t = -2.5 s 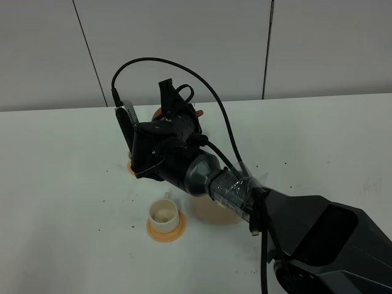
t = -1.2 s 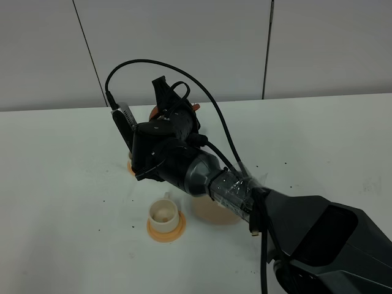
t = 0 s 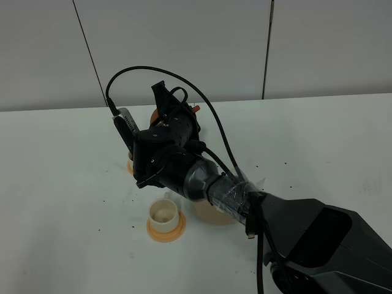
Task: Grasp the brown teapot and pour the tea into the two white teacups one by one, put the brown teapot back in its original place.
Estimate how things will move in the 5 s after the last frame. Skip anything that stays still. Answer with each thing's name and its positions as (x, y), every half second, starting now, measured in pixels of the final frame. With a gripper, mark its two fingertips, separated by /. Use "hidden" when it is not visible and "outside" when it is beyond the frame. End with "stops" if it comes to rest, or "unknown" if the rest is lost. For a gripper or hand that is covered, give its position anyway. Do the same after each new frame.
brown teapot: (170, 124) (170, 125) (170, 125) (169, 125) (169, 125) (168, 126) (167, 126) (165, 129) (165, 126) (182, 140) (208, 168)
black robot gripper: (184, 122)/(181, 116) (184, 122)/(181, 117) (184, 122)/(181, 117) (184, 123)/(181, 117) (183, 125)/(181, 119) (184, 128)/(183, 122) (186, 132)/(187, 126) (185, 137)/(186, 131) (185, 135)/(187, 129) (202, 149)/(204, 143) (228, 177)/(231, 171)

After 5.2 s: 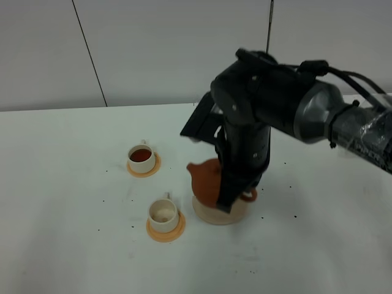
brown teapot: (218, 183) (211, 207) (208, 216) (207, 218) (214, 214) (207, 199) hidden hidden hidden hidden (202, 195)
black robot gripper: (239, 193)/(242, 186) (230, 219)/(233, 212) (226, 230)/(230, 223) (226, 232)/(229, 225) (233, 224)/(236, 216) (228, 206)/(229, 199) (223, 202)/(224, 195) (220, 200)/(220, 193) (219, 199)/(219, 192) (218, 197)/(217, 189) (219, 194)/(217, 186)

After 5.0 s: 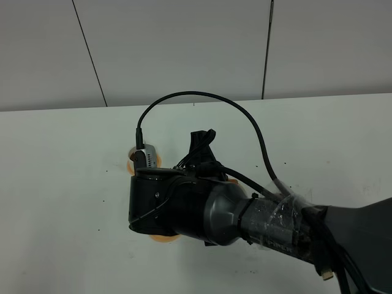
brown teapot: (202, 195) (198, 194) (194, 193) (193, 192) (193, 191) (193, 189) (192, 188) (192, 186) (193, 184) stops
black robot gripper: (219, 194)/(217, 186) (214, 193)/(212, 186) (209, 192)/(206, 185) (209, 191)/(206, 184) (209, 189)/(206, 183) (209, 186)/(206, 180) (208, 185)/(205, 178) (208, 183)/(205, 176) (209, 180)/(205, 173) stops

